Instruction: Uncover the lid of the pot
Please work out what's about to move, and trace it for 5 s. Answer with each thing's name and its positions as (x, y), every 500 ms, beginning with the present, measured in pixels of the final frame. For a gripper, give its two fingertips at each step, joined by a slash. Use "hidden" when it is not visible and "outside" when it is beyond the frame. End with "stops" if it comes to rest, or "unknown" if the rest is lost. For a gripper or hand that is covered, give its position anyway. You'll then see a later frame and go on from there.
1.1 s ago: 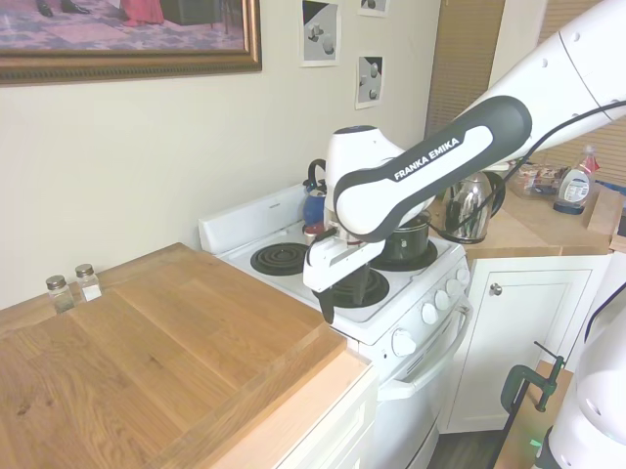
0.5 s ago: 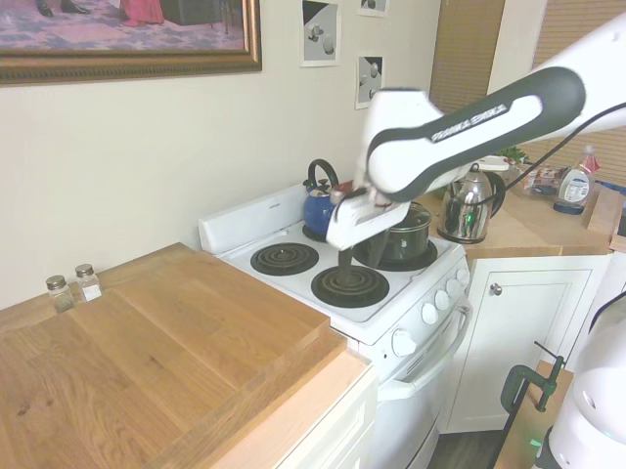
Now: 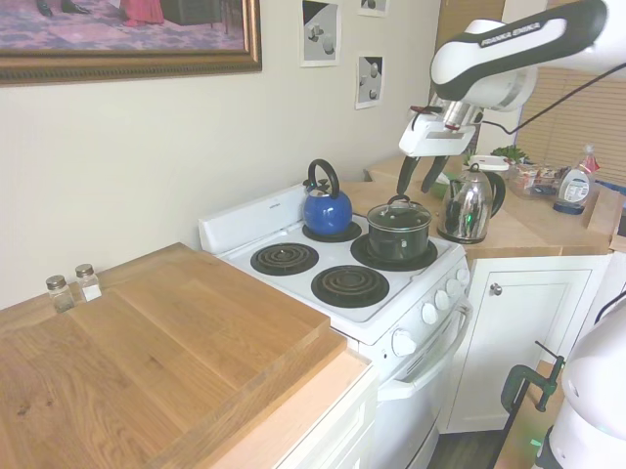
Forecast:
glass pot lid: (399, 214) (399, 214) (399, 214) (399, 214) (397, 214) (396, 214) (398, 205) (401, 187) (342, 231) (269, 292) (184, 325)
robot gripper: (400, 193)/(424, 191) (402, 183)/(415, 178) (398, 196)/(407, 189) (393, 206)/(401, 199) (395, 207)/(400, 202) (396, 208)/(399, 205) (398, 197)/(401, 194) (403, 178)/(406, 176) (341, 217)/(346, 215) (266, 278)/(273, 275) (178, 314)/(188, 308)

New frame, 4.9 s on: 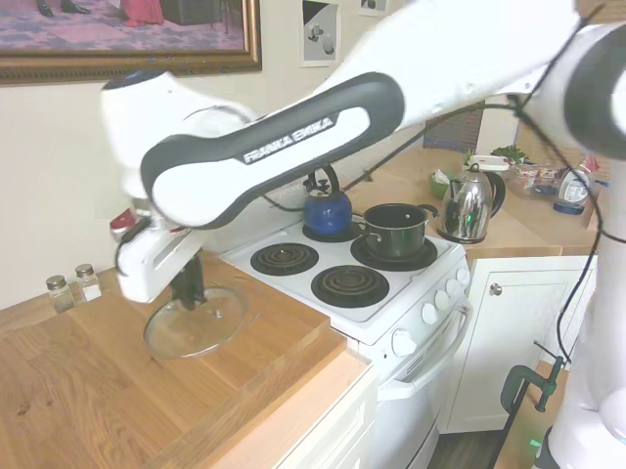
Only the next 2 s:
glass pot lid: (196, 320) (153, 338) (142, 343) (135, 346) (137, 346)
robot gripper: (190, 309)/(200, 303) (145, 328)/(156, 322) (136, 335)/(146, 329) stops

